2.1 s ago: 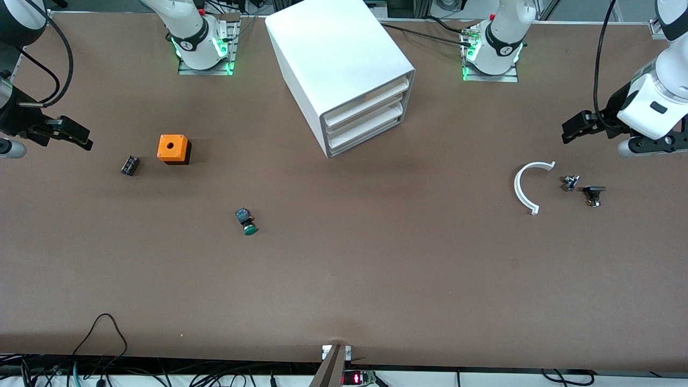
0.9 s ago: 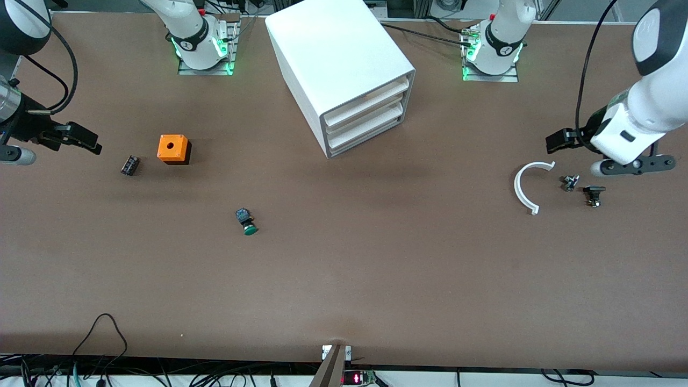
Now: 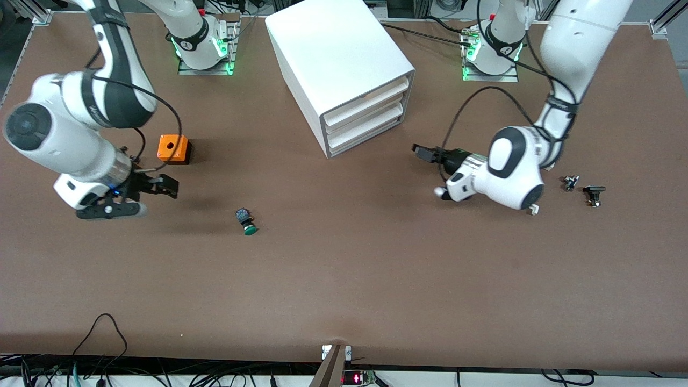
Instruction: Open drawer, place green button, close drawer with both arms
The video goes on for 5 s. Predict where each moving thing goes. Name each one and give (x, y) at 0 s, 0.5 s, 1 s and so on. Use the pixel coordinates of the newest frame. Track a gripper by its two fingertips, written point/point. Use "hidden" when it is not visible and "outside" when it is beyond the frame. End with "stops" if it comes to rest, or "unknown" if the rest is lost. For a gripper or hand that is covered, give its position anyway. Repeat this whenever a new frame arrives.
green push button: (246, 221) (246, 221) (246, 221) (246, 221) (248, 224) (255, 230) (283, 223) (337, 196) (369, 163) (377, 150) (378, 147)
white drawer: (349, 111) (349, 111) (352, 114) (368, 133) (378, 146) stops
robot's left gripper: (415, 147)/(435, 149) (378, 119)/(394, 124) (367, 113)/(380, 117) (400, 155)/(406, 157) (404, 161)/(419, 166) (504, 172)/(533, 188) (567, 121)/(609, 129) (563, 125)/(605, 132) stops
robot's right gripper: (139, 199)/(173, 196) (198, 215)/(229, 208) (221, 228)/(248, 216) (232, 229)/(257, 216) (238, 225)/(254, 217) (245, 225)/(256, 219) (266, 239)/(276, 229) (332, 203)/(336, 190) (365, 173)/(365, 160) (374, 158)/(373, 146) (375, 156)/(373, 142)

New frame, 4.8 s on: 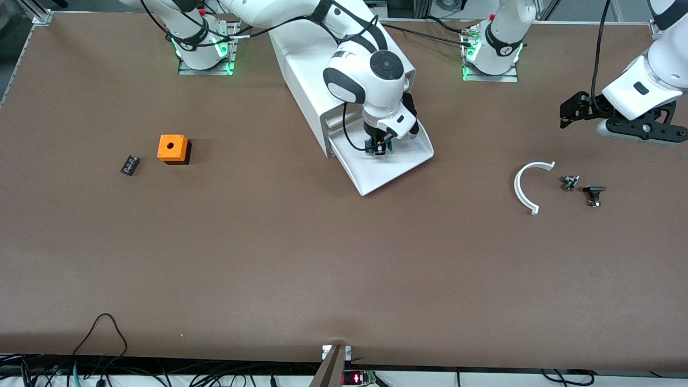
green push button: (377, 147) (378, 147) (378, 147) (378, 147) (378, 147) (367, 132) hidden hidden hidden hidden hidden
white drawer: (378, 146) (378, 146) (378, 146) (378, 146) (378, 146) (367, 131) (349, 111) stops
robot's left gripper: (563, 125)/(605, 131) (561, 128)/(604, 135) (505, 167)/(543, 171) (441, 202)/(471, 199) (406, 191)/(432, 184) (384, 164)/(410, 158) (363, 136)/(388, 127) (397, 175)/(422, 163) (491, 172)/(525, 166) (555, 131)/(596, 130) (555, 136)/(596, 135)
robot's right gripper: (375, 155)/(373, 144) (378, 159)/(380, 134) (357, 178)/(369, 151) (267, 200)/(294, 172) (187, 211)/(227, 200) (85, 183)/(131, 188) (45, 169)/(85, 179) (45, 147)/(85, 151) (47, 143)/(87, 146) (58, 145)/(98, 146) (56, 145)/(96, 147)

